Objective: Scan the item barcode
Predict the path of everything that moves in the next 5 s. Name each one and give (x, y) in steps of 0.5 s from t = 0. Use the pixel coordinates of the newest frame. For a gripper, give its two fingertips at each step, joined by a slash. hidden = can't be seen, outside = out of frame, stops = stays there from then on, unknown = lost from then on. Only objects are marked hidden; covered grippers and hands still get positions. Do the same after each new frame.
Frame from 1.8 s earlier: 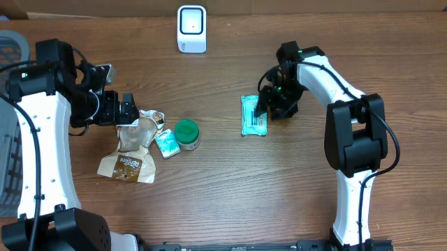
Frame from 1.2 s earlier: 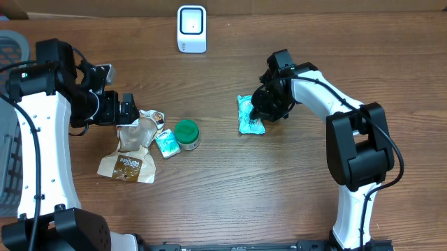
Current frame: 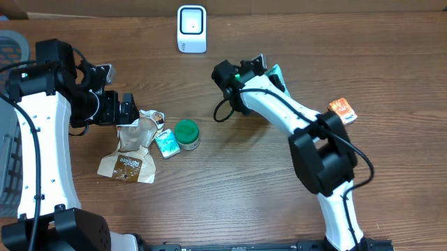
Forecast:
teal wipes packet: (277, 82) (270, 94) (263, 105) (249, 114) (251, 121) (251, 120) (255, 124) (256, 121) (257, 117) (258, 113) (258, 113)
right gripper: (270, 78)/(275, 81) (261, 96)/(267, 97) (252, 115)/(259, 113) (232, 132)/(244, 120) (227, 110)/(241, 108) (249, 108)/(264, 110) (247, 122)/(263, 123) (252, 125)/(266, 125) (258, 126)/(271, 125) (266, 121)/(279, 120) (276, 98)/(292, 102)

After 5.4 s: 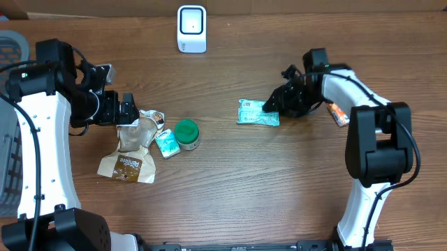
teal wipes packet: (258, 113) (249, 113) (250, 100) (251, 88) (249, 74) hidden hidden (197, 3) (199, 6) (197, 5) (195, 3)
right gripper: (263, 108)/(281, 114) (257, 112)/(261, 114) (259, 100)/(263, 103) (262, 88)/(264, 91) (254, 68)/(257, 71) (228, 38)/(231, 39) (202, 8)/(206, 8) (197, 3)/(201, 3) (199, 6)/(203, 6) (197, 4)/(201, 4) (194, 3)/(198, 3)

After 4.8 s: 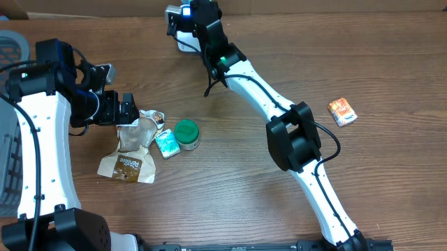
teal wipes packet: (195, 3) (194, 2) hidden (295, 55) (344, 82) (354, 103) (365, 109) stops
right gripper: (195, 3)/(199, 3) (193, 3)/(198, 3) (213, 9)/(217, 10) (297, 50)/(299, 55) (351, 74)/(354, 78) (339, 92)/(352, 98) (305, 94)/(328, 103) (219, 86)/(232, 91) (193, 117)/(212, 114) (172, 141)/(196, 132) (177, 137)/(198, 127)

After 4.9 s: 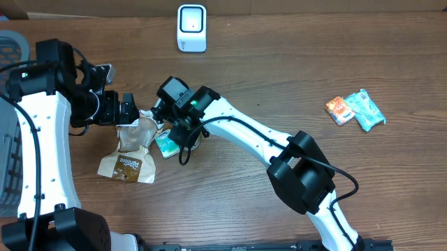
green-lidded jar: (187, 135) (198, 125) (231, 100) (238, 94) (234, 99) (233, 100) (233, 100) (234, 100) (235, 100) (236, 99) (231, 88)
right gripper: (175, 139)/(196, 130) (186, 128)/(207, 119) (220, 97)/(242, 97) (228, 85)/(250, 94) (221, 88)/(249, 98) (216, 89)/(248, 91) (218, 100)/(247, 91) (222, 102)/(247, 92) (224, 99)/(247, 91) (225, 98)/(247, 91) (222, 86)/(242, 81)

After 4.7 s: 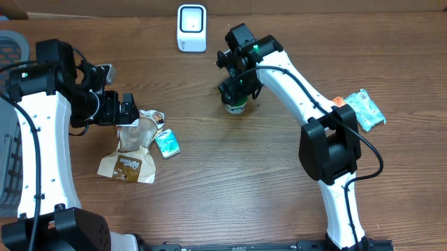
green-lidded jar: (236, 99) (228, 80) (219, 62) (222, 47) (225, 31) hidden (192, 2) (195, 1) (198, 2) (197, 1) hidden
right gripper: (225, 98)/(247, 91) (221, 78)/(238, 74) (216, 59)/(229, 57) (223, 43)/(232, 45) (219, 28)/(229, 32) (196, 10)/(210, 10) (184, 4)/(203, 0) (186, 3)/(206, 0) (189, 4)/(209, 1) (188, 3)/(207, 0) (223, 28)/(242, 25)

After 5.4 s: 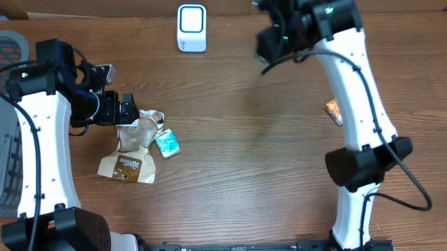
green-lidded jar: hidden (312, 82) (329, 85) stops
small teal tissue pack: (168, 144) (168, 144) (168, 144) (168, 144) (168, 144) (168, 144) (168, 144) (177, 130) (191, 106) (205, 86) (214, 77)
right gripper: (258, 52)/(277, 50) (302, 73)/(325, 77) (318, 78)/(341, 81) (315, 59)/(334, 58) (282, 44)/(299, 45) (229, 79)/(245, 84) (182, 124)/(194, 132) (177, 127)/(186, 135) (195, 107)/(201, 112) (211, 89)/(215, 92) (220, 81)/(223, 84)

